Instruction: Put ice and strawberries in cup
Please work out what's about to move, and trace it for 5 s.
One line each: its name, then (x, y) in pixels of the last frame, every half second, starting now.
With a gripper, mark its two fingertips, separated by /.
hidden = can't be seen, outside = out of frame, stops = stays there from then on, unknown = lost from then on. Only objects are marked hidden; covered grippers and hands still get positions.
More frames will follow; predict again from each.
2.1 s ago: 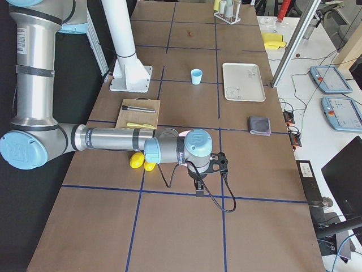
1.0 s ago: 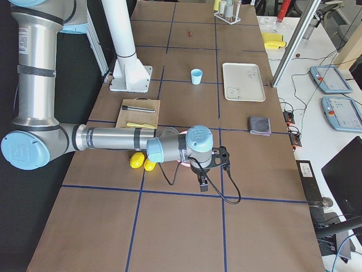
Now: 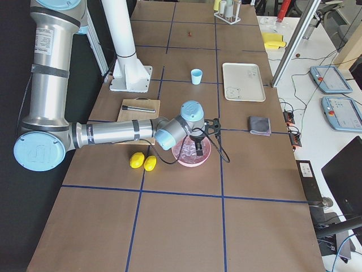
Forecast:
clear ice cube: (186, 152) (186, 152) (186, 152) (185, 152) (185, 150) (185, 149) (188, 136) (197, 112) (206, 87) (203, 80) (199, 72)
robot's right gripper: (199, 136)/(201, 153) (193, 135)/(193, 151) (189, 137)/(190, 152) (187, 140)/(187, 153) (186, 141)/(187, 153) (186, 145)/(186, 149) (189, 134)/(189, 139) (197, 117)/(198, 121) (205, 87)/(206, 90) (203, 63)/(203, 66) (199, 61)/(199, 63)

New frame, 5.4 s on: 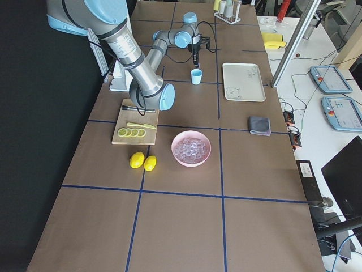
robot's right gripper: (197, 66)/(197, 68) (197, 68)/(196, 70) (198, 62)/(198, 70) (208, 59)/(209, 68) (215, 79)/(220, 91) (211, 106)/(218, 120) (202, 125)/(209, 139) (198, 128)/(205, 143) (193, 134)/(201, 148) (192, 140)/(199, 153) (190, 144)/(197, 157)

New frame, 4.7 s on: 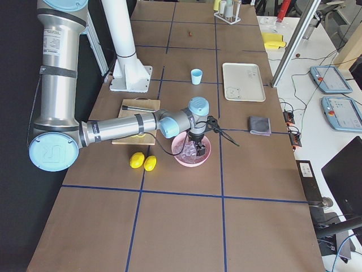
clear ice cube: (196, 154) (196, 154) (196, 154) (196, 154) (196, 153) (202, 147) (208, 139) (210, 125) (213, 111) (208, 94) (201, 75)
robot's right gripper: (191, 141)/(198, 155) (189, 145)/(196, 158) (188, 146)/(195, 158) (190, 149)/(194, 157) (191, 151)/(193, 154) (194, 146)/(196, 150) (203, 139)/(205, 143) (206, 134)/(209, 138) (211, 113)/(213, 116) (206, 87)/(207, 90) (198, 68)/(199, 71)

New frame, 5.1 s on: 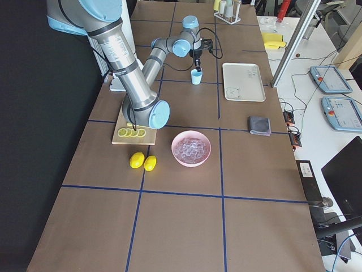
robot's right gripper: (198, 66)/(198, 69) (196, 68)/(196, 70) (196, 69)/(196, 72) (196, 67)/(196, 72) (196, 63)/(196, 72) (200, 65)/(201, 74) (204, 74)/(207, 85) (206, 97)/(213, 108) (200, 119)/(208, 131) (194, 129)/(202, 143) (195, 134)/(202, 147)

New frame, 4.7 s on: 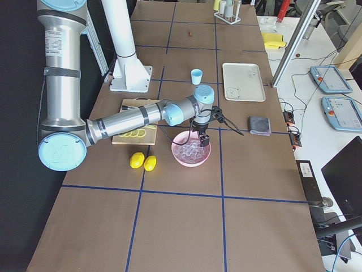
clear ice cube: (199, 151) (199, 151) (199, 151) (199, 151) (199, 151) (199, 151) (199, 151) (200, 148) (200, 145) (202, 140) (210, 123)
robot's right gripper: (194, 132)/(202, 145) (195, 134)/(202, 147) (197, 136)/(203, 150) (195, 136)/(202, 150) (193, 137)/(200, 151) (191, 139)/(197, 152) (191, 138)/(197, 151) (192, 142)/(196, 149) (193, 143)/(195, 147) (198, 137)/(200, 141) (207, 120)/(209, 125)

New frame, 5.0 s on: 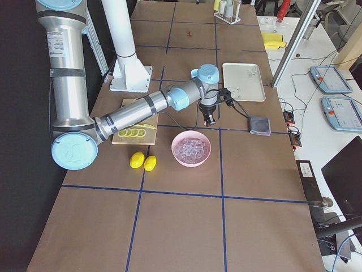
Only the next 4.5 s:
clear ice cube: (210, 124) (211, 101) (206, 86) (199, 72) (196, 69) (195, 71) hidden hidden hidden hidden
robot's left gripper: (198, 1)/(196, 5) (198, 1)/(196, 5) (198, 1)/(196, 5) (198, 1)/(196, 5) (198, 1)/(196, 6) (198, 1)/(196, 6) (198, 1)/(196, 6) (198, 1)/(197, 5) (203, 0)/(201, 5) outside/(205, 4)
robot's right gripper: (206, 121)/(208, 126) (208, 94)/(210, 98) (201, 73)/(201, 77) (198, 64)/(198, 67) (196, 66)/(196, 70) (196, 66)/(196, 71) (198, 62)/(198, 71) (213, 65)/(215, 75) (228, 86)/(233, 97) (227, 123)/(236, 138)

